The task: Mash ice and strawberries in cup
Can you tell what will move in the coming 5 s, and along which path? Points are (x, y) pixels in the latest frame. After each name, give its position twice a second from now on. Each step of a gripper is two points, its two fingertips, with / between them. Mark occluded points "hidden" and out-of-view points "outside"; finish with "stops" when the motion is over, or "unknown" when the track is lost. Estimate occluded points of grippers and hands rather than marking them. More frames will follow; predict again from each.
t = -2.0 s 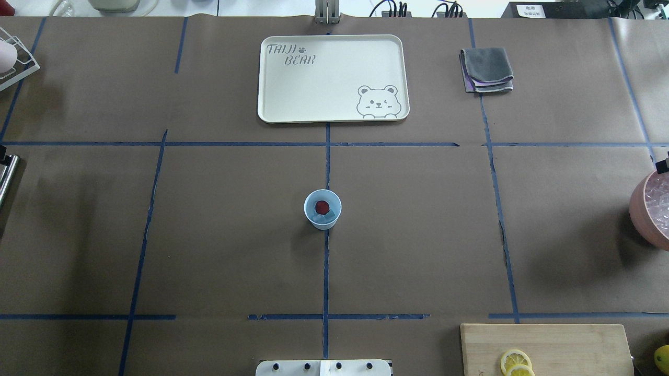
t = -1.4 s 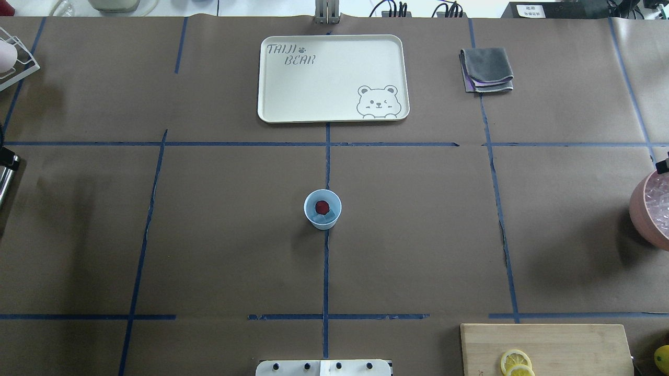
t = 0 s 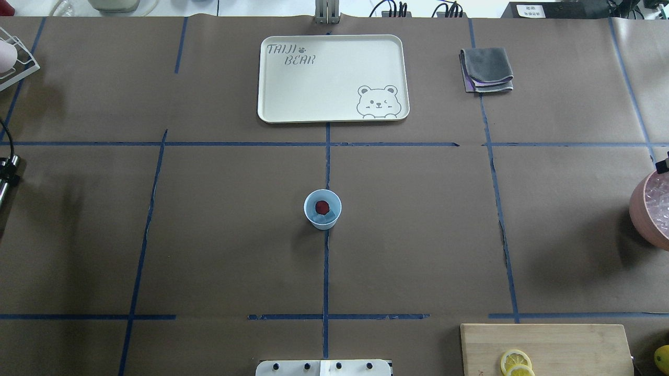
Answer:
steel muddler with black tip: (2, 187) (2, 187) (73, 169) (162, 151) (279, 150) (345, 156) (351, 159) (341, 170) (331, 181) (329, 188) (329, 194)
robot's left gripper: (3, 181)/(21, 182) (11, 179)/(23, 179) (67, 144)/(77, 146) (186, 129)/(193, 136) (296, 126)/(304, 137) (359, 134)/(369, 146) (358, 136)/(368, 149) (343, 148)/(351, 161) (338, 159)/(346, 171) (338, 177)/(345, 190) (337, 182)/(344, 194)

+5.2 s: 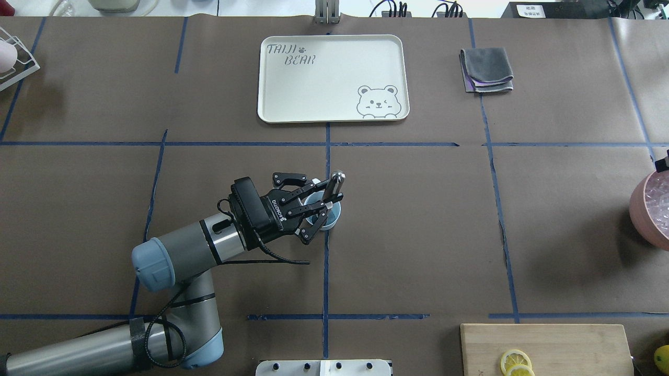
steel muddler with black tip: (329, 196) (337, 173) (345, 150) (256, 131) (150, 128) (67, 143) (13, 171) (0, 176) (0, 177) stops
robot's left gripper: (341, 180)/(348, 192) (356, 145)/(365, 158) (342, 119)/(353, 131) (268, 106)/(279, 116) (158, 105)/(169, 112) (42, 139)/(54, 143) (9, 162)/(22, 164) outside/(9, 176) stops

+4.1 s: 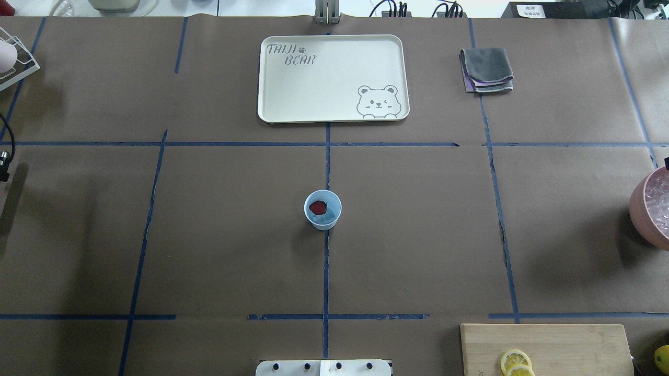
robot's left gripper: outside/(9, 179) outside/(11, 178) outside/(12, 178) outside/(17, 178) outside/(26, 169) outside outside outside outside outside outside
robot's right gripper: (668, 165)/outside (668, 165)/outside (667, 165)/outside (667, 165)/outside outside outside outside outside outside outside outside

